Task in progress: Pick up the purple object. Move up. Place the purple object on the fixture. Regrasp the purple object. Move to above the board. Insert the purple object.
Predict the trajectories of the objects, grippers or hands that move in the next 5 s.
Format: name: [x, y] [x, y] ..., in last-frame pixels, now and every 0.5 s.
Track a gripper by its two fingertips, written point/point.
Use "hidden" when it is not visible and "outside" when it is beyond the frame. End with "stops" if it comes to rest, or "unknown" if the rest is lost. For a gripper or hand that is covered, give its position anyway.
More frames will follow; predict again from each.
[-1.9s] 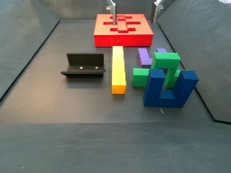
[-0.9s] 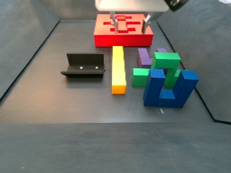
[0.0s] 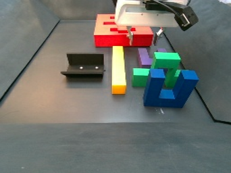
purple U-shaped block: [154, 59] [154, 59] [154, 59] [154, 59] [154, 59] [154, 56] [155, 51] [156, 46] [151, 38] [136, 23] [124, 20]
gripper: [130, 43]/[153, 44] [131, 48]/[154, 49] [130, 52]/[152, 53] [133, 53]/[147, 54] [135, 52]/[144, 52] [136, 52]/[146, 52] [137, 51]/[147, 51] [139, 39]/[149, 40] [129, 30]/[140, 31] [114, 16]/[126, 16] [104, 11]/[115, 12]

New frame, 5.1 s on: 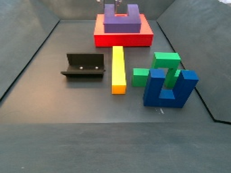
purple U-shaped block: [122, 19] [113, 18] [101, 18] [93, 28] [86, 43] [82, 49] [79, 53] [77, 55] [80, 57] [84, 58] [84, 57]
gripper: [102, 11]/[113, 11] [92, 7]/[104, 7] [82, 5]/[94, 6] [73, 13]/[86, 14] [67, 30]/[80, 31] [64, 35]/[77, 36] [61, 39]/[73, 40] [58, 41]/[71, 42] [63, 44]/[75, 45] [62, 45]/[83, 46] [54, 41]/[81, 42]

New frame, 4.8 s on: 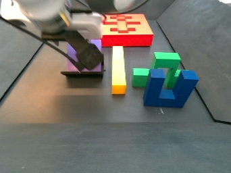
gripper: [56, 42]/[83, 44] [54, 43]/[80, 44] [53, 45]/[80, 46] [53, 47]/[80, 48] [58, 47]/[85, 48] [58, 41]/[85, 42] [55, 43]/[82, 44] [57, 45]/[83, 46] [58, 47]/[85, 48] [64, 47]/[76, 47] [61, 45]/[74, 46]

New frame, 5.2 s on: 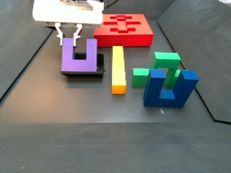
purple U-shaped block: [79, 56] [78, 51] [70, 21] hidden hidden hidden hidden hidden [125, 0] [124, 1] [122, 3]
gripper: [62, 46]/[74, 46] [61, 46]/[74, 46] [50, 8]/[65, 9] outside outside outside outside outside outside outside outside

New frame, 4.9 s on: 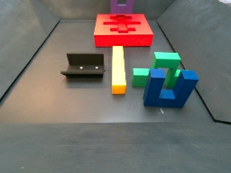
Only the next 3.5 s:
purple U-shaped block: [122, 3] [120, 4] [119, 6] [120, 8] [121, 8] [122, 8] [122, 10] [122, 12]
gripper: outside outside outside outside outside outside outside [109, 5]/[117, 5]

